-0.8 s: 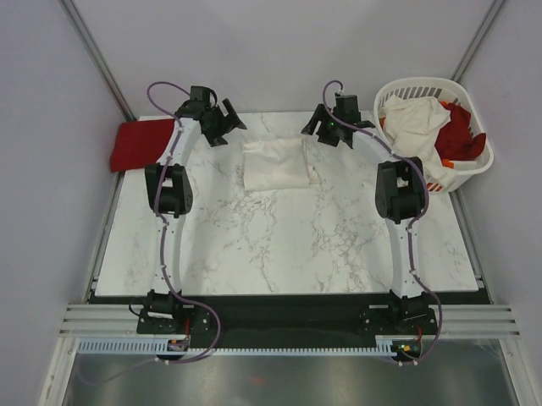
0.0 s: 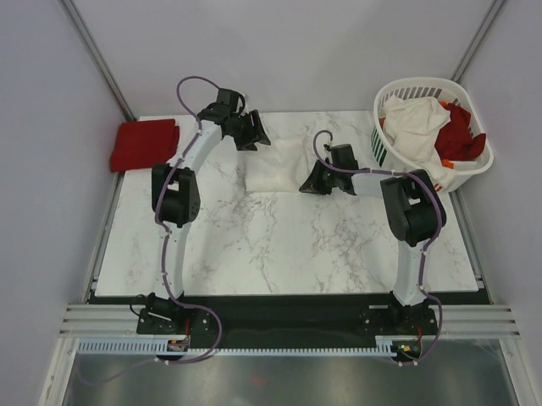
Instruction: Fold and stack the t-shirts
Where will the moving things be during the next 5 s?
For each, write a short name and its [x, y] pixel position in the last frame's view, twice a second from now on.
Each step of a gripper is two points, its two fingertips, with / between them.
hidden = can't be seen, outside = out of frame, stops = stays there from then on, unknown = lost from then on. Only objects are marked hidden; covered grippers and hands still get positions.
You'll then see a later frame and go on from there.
folded white t-shirt: [276, 164] [274, 161] [267, 155] [269, 158] [278, 159] [289, 162] [289, 162] [289, 162] [288, 160] [284, 156] [242, 139]
robot's left gripper: [257, 149]/[270, 143] [255, 145]/[271, 140] [236, 119]/[257, 112] [246, 159]/[263, 153] [250, 166]/[266, 159] [233, 189]/[251, 182] [238, 189]/[256, 182] [263, 170]/[276, 157] [262, 170]/[271, 160] [266, 160]/[266, 160] [219, 136]/[219, 136]
robot's right gripper: [301, 190]/[303, 190] [312, 198]/[313, 199] [291, 176]/[293, 176] [266, 157]/[267, 158] [292, 171]/[293, 172] [305, 156]/[328, 161] [304, 190]/[328, 191] [310, 195]/[334, 195] stops

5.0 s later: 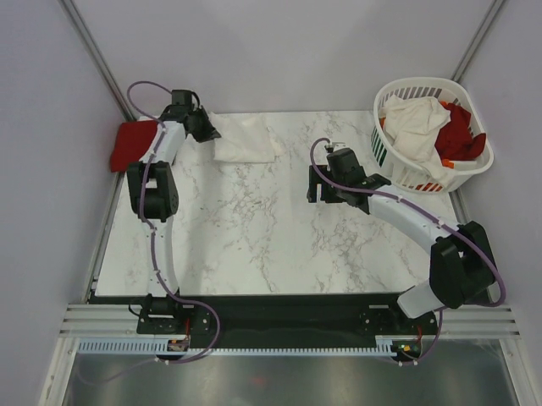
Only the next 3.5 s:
folded white t-shirt: [245, 140] [201, 132] [162, 130] [154, 129] [150, 139] stops
robot's left gripper: [219, 136]/[219, 136] [178, 121]/[178, 121] [142, 120]/[142, 120] [131, 119]/[131, 119] [113, 157]/[131, 146] [113, 165]/[133, 150] [65, 163]/[85, 139] [154, 160]/[182, 148]
robot's right gripper: [308, 196]/[332, 195] [303, 200]/[326, 199] [300, 199]/[323, 199] [300, 201]/[323, 200] [300, 202]/[323, 202] [300, 202]/[323, 202] [300, 201]/[323, 200] [292, 201]/[314, 197]

